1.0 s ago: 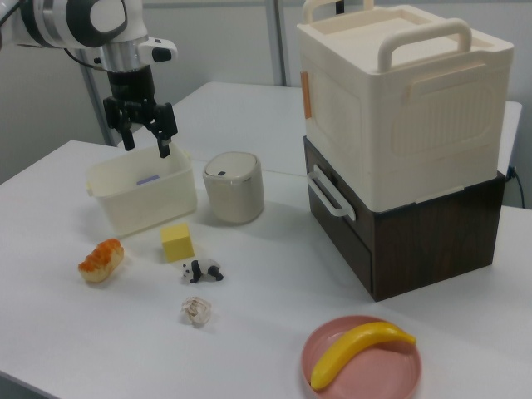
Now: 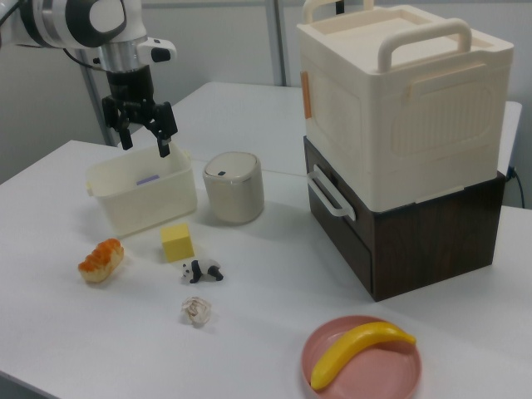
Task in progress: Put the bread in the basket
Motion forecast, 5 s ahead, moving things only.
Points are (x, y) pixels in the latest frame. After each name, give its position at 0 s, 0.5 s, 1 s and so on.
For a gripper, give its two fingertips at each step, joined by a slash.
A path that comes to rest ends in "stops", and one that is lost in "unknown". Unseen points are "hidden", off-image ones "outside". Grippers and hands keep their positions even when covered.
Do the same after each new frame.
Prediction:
gripper: (164, 155)/(130, 149) (161, 156)/(127, 150) (161, 156)/(127, 150) (161, 156)/(127, 150) (161, 156)/(126, 150) (157, 159)/(123, 153) (138, 176)/(103, 171) (120, 205)/(85, 202) (112, 239)/(78, 238) (109, 258)/(92, 259) (81, 231)/(75, 231)

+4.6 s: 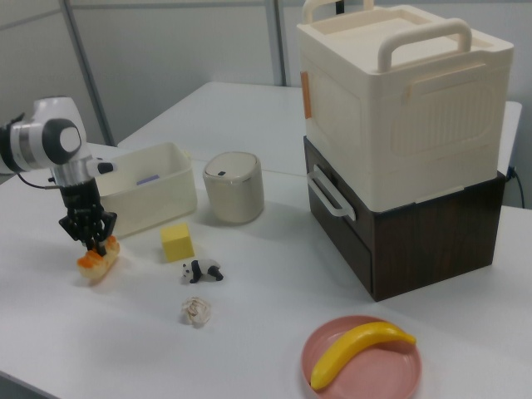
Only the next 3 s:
gripper: (103, 256)/(94, 256) (79, 215)/(75, 215) (121, 165)/(118, 164) (146, 183)/(131, 167) (144, 178)/(122, 164) (166, 177)/(135, 170) (181, 166)/(149, 157)

